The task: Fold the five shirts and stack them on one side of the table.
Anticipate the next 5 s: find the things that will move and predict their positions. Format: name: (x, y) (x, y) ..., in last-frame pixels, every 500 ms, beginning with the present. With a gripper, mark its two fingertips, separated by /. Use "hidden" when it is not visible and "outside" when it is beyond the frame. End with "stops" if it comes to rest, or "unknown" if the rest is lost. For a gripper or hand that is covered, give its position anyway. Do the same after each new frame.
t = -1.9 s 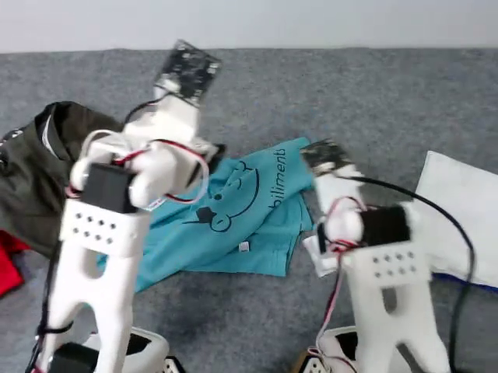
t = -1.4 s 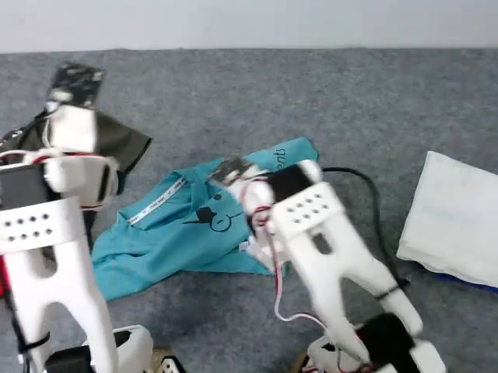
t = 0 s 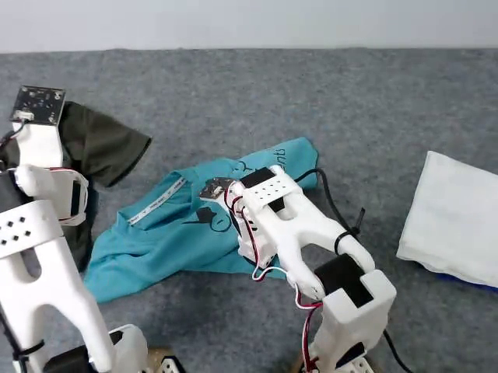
teal printed T-shirt: (204, 218) (204, 218) (213, 220) (222, 220) (227, 220) (231, 219) (231, 219) (237, 215) (247, 207) (249, 206) (251, 205)
left gripper: (90, 204)/(70, 208) (90, 204)/(70, 208) (109, 223)/(82, 217) (155, 267)/(130, 247) (155, 247)/(131, 231) (142, 210)/(118, 202) (142, 224)/(124, 202) (160, 238)/(147, 214) (171, 241)/(160, 221) (170, 253)/(156, 231) (170, 265)/(153, 241)
right gripper: (265, 265)/(275, 253) (269, 259)/(275, 253) (314, 224)/(319, 219) (332, 210)/(337, 205) (343, 207)/(347, 202) (354, 205)/(359, 200) (354, 205)/(359, 200) (354, 205)/(358, 200) (353, 205)/(358, 200) (352, 200)/(357, 196) (352, 196)/(356, 191)

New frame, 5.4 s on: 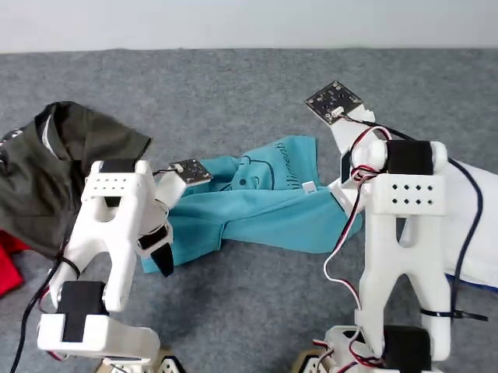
teal printed T-shirt: (253, 204) (253, 204) (253, 204) (250, 195) (232, 177) (209, 158) (204, 180) (233, 222) (235, 217) (236, 212) (238, 203)
left gripper: (169, 275)/(150, 249) (159, 268)/(147, 253) (149, 262)/(144, 257) (129, 221)/(125, 216) (93, 125)/(85, 122) (24, 50)/(10, 51) (0, 69)/(0, 69) (0, 159)/(0, 162) (49, 122)/(46, 123) (98, 85)/(92, 84) (139, 54)/(130, 51)
right gripper: (351, 192)/(356, 187) (351, 192)/(356, 187) (351, 192)/(356, 187) (354, 186)/(359, 181) (367, 154)/(374, 149) (411, 113)/(427, 108) (450, 125)/(469, 120) (481, 185)/(496, 189) (442, 162)/(455, 162) (403, 138)/(412, 135) (371, 111)/(377, 104)

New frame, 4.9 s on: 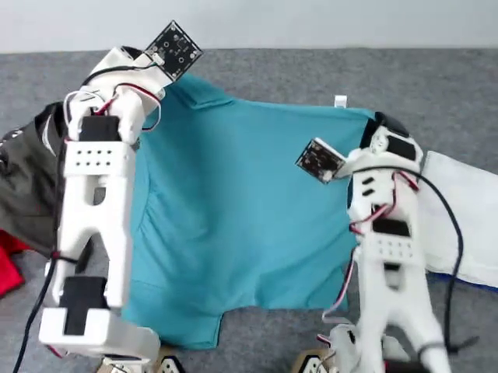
teal printed T-shirt: (237, 208) (243, 180) (244, 197) (245, 212) (247, 225) (249, 232) stops
left gripper: (138, 56)/(129, 53) (142, 48)/(133, 45) (144, 100)/(138, 96) (150, 147)/(145, 142) (154, 232)/(150, 227) (153, 292)/(149, 287) (155, 296)/(150, 291) (159, 292)/(143, 282) (147, 277)/(129, 271) (115, 270)/(98, 268) (88, 286)/(72, 283)
right gripper: (371, 120)/(377, 113) (369, 75)/(376, 68) (372, 102)/(379, 97) (369, 151)/(375, 146) (372, 201)/(377, 197) (372, 230)/(377, 225) (373, 237)/(379, 232) (368, 244)/(384, 230) (344, 227)/(361, 213) (296, 241)/(312, 226) (252, 278)/(262, 258)

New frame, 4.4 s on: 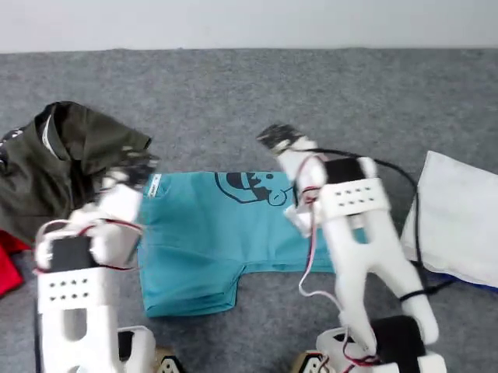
left gripper: (121, 267)/(103, 265) (93, 282)/(77, 280) (66, 298)/(51, 295) (54, 305)/(40, 301) (54, 305)/(40, 301) (54, 305)/(40, 301) (54, 305)/(40, 301) (55, 304)/(41, 301) (58, 303)/(44, 299) (61, 301)/(46, 298) (61, 298)/(46, 297)
right gripper: (304, 234)/(322, 220) (261, 270)/(272, 251) (218, 307)/(222, 283) (193, 317)/(193, 296) (183, 310)/(182, 299) (180, 281)/(179, 275) (189, 238)/(189, 232) (186, 228)/(186, 219) (181, 229)/(182, 217) (183, 228)/(186, 212) (196, 218)/(205, 200)

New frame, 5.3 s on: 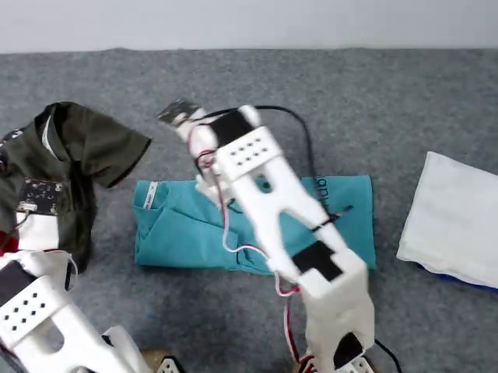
teal printed T-shirt: (254, 225) (254, 225) (253, 224) (248, 224) (243, 223) (230, 223) (206, 223) (203, 223) (199, 224) stops
left gripper: (62, 295)/(46, 297) (65, 289)/(46, 295) (67, 284)/(47, 293) (67, 284)/(47, 293) (67, 284)/(47, 293) (67, 284)/(47, 293) (67, 283)/(47, 292) (67, 283)/(47, 292) (67, 283)/(47, 292) (65, 284)/(45, 293) (53, 287)/(34, 298)
right gripper: (217, 209)/(230, 192) (285, 216)/(304, 207) (337, 221)/(361, 218) (330, 218)/(347, 215) (323, 214)/(333, 211) (285, 209)/(291, 206) (202, 204)/(206, 200) (212, 206)/(220, 198) (223, 207)/(234, 196) (226, 210)/(239, 196) (198, 220)/(209, 205)

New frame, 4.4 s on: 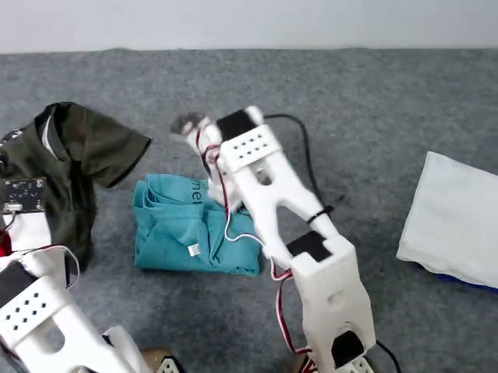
teal printed T-shirt: (196, 224) (196, 224) (196, 224) (195, 224) (195, 224) (195, 224) (195, 224) (195, 224) (197, 224) (205, 227) (276, 215)
left gripper: (67, 283)/(47, 292) (56, 286)/(36, 297) (44, 290)/(26, 301) (33, 294)/(16, 306) stops
right gripper: (231, 208)/(245, 194) (204, 218)/(215, 203) (176, 228)/(185, 212) (149, 238)/(156, 221) (153, 235)/(161, 220) (201, 232)/(219, 220) (219, 244)/(263, 233) (220, 251)/(261, 237) (224, 255)/(260, 238) (237, 249)/(262, 230) (331, 214)/(340, 194)

